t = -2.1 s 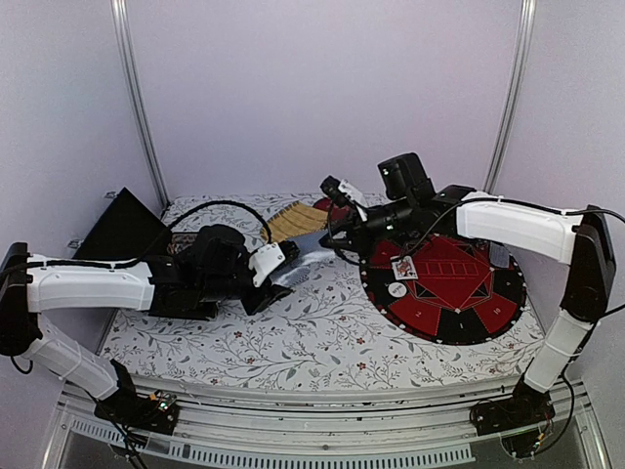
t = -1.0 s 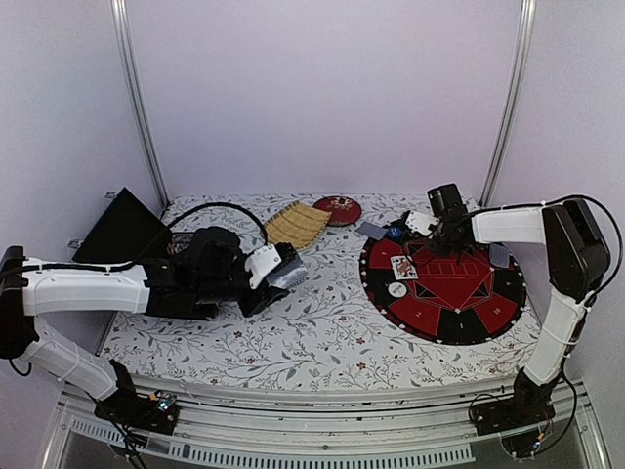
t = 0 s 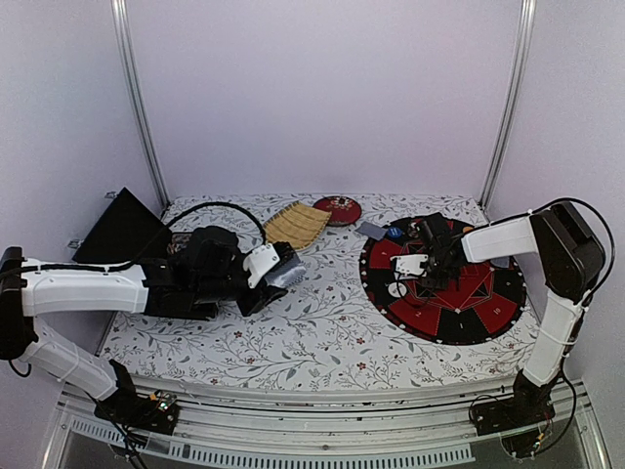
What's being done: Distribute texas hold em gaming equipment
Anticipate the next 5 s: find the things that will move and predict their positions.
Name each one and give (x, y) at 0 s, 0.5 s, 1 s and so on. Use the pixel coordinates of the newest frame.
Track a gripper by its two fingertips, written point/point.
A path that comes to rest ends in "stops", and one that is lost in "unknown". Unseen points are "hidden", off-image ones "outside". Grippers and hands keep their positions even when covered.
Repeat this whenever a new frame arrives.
robot's right gripper: (429, 274)/(429, 273) (430, 272)/(430, 271) (426, 273)/(426, 271) (425, 277)/(426, 266) (422, 236)/(430, 222) (421, 232)/(431, 229) (420, 246)/(424, 245) (419, 251)/(423, 250) (416, 252)/(422, 250) (435, 242)/(437, 241) (438, 269)/(440, 269)

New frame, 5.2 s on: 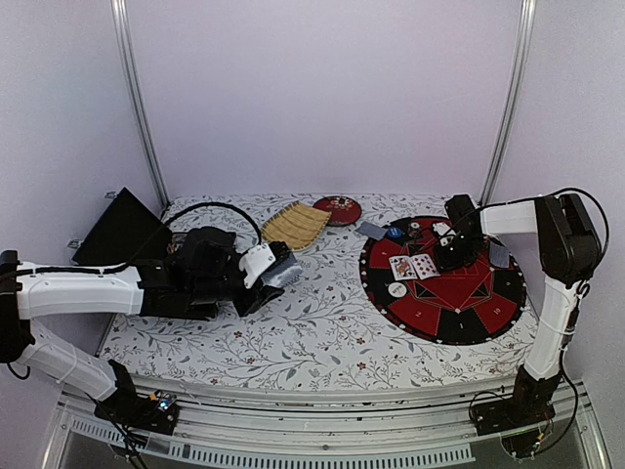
court playing card: hidden hidden hidden hidden hidden (282, 265) (284, 262) (291, 260) (311, 242) (389, 214) (445, 228)
robot's right gripper: (438, 269)/(439, 269) (436, 269)/(438, 269) (435, 261)/(449, 257) (337, 230)/(348, 196) (284, 257)/(291, 232) (285, 265)/(294, 246) (293, 261)/(297, 249) (299, 257)/(299, 257) (315, 249)/(316, 249) (408, 187)/(408, 186) (455, 235)/(455, 235)

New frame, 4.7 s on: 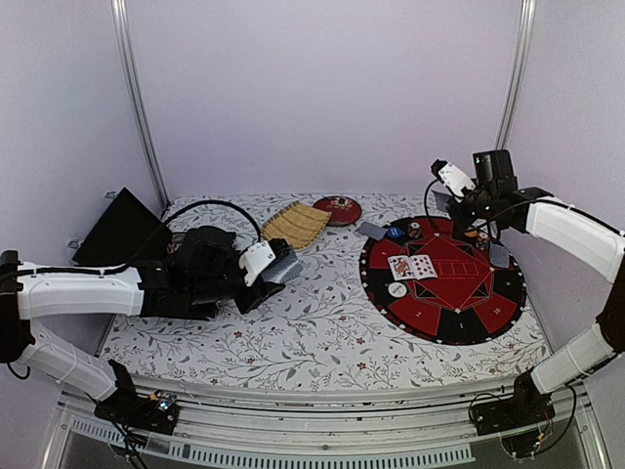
court playing card: (446, 202) (444, 252) (441, 266) stops
robot's right gripper: (448, 203)/(449, 203) (453, 237)/(453, 236) (447, 270)/(447, 269) (447, 269)/(447, 269) (445, 272)/(447, 263) (446, 280)/(447, 266) (439, 214)/(451, 199) (334, 222)/(341, 201) (286, 254)/(291, 233) (279, 265)/(283, 247) (286, 263)/(289, 250)

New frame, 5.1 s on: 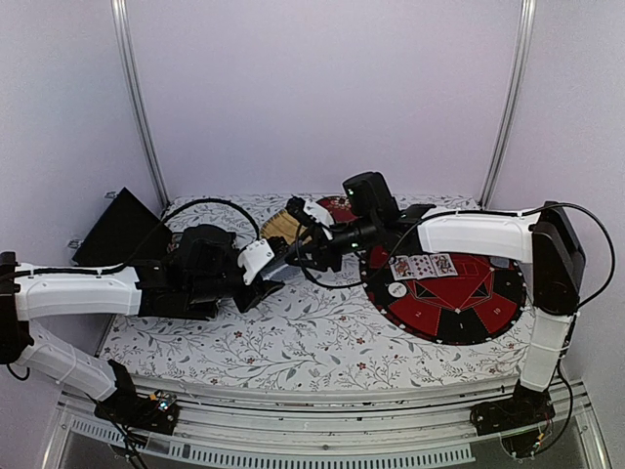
blue-backed playing card: (280, 263) (286, 261) (308, 233) (396, 222) (462, 236) (464, 258) (463, 263) stops
robot's right gripper: (288, 262)/(291, 250) (296, 259)/(297, 256) (309, 250)/(309, 250) (411, 184)/(411, 183) (469, 246)/(469, 246) (470, 261)/(470, 262) (466, 264)/(467, 266) (463, 251)/(473, 274) (463, 213)/(489, 230) (496, 208)/(524, 220) (498, 262)/(501, 263)

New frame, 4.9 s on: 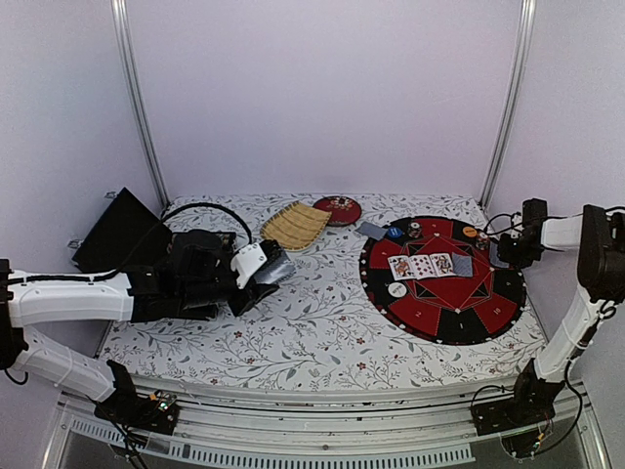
blue-backed playing card: hidden hidden hidden hidden hidden hidden (275, 263) (277, 260) (282, 256) (298, 239) (405, 233)
robot's right gripper: (499, 254)/(506, 256) (497, 264)/(498, 264) (497, 257)/(498, 258) (488, 213)/(512, 216) (452, 148)/(474, 132) (312, 228)/(318, 209) (281, 264)/(287, 244) (285, 258)/(289, 247) (293, 256)/(295, 250) (306, 248)/(306, 248) (404, 208)/(404, 208)

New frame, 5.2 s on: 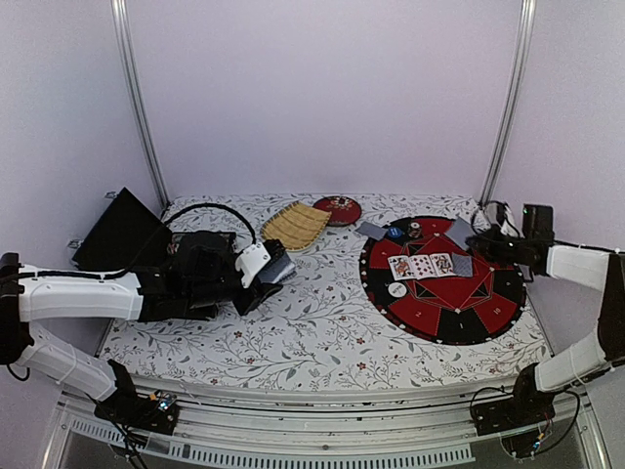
deck of blue-backed cards: (276, 269) (276, 270) (273, 269) (271, 267) (271, 266) (271, 267) (270, 266) (273, 273) (281, 290) (298, 327) (300, 329)
blue-backed playing card: (461, 234) (491, 266) (489, 263) (487, 264) stops
robot's left gripper: (270, 271)/(280, 286) (270, 273)/(280, 288) (267, 271)/(278, 287) (267, 271)/(277, 286) (266, 269)/(276, 284) (267, 270)/(277, 286) (264, 269)/(275, 285) (265, 269)/(275, 285) (278, 295)/(287, 311) (294, 327)/(302, 347) (289, 276)/(304, 313)
robot's right gripper: (464, 240)/(464, 240) (493, 274)/(493, 275) (490, 266)/(490, 266) (489, 267)/(489, 268) (496, 257)/(497, 274) (459, 205)/(477, 215) (451, 258)/(464, 259) (453, 260)/(465, 258) (452, 232)/(469, 228) (431, 217)/(448, 212) (427, 197)/(458, 189)

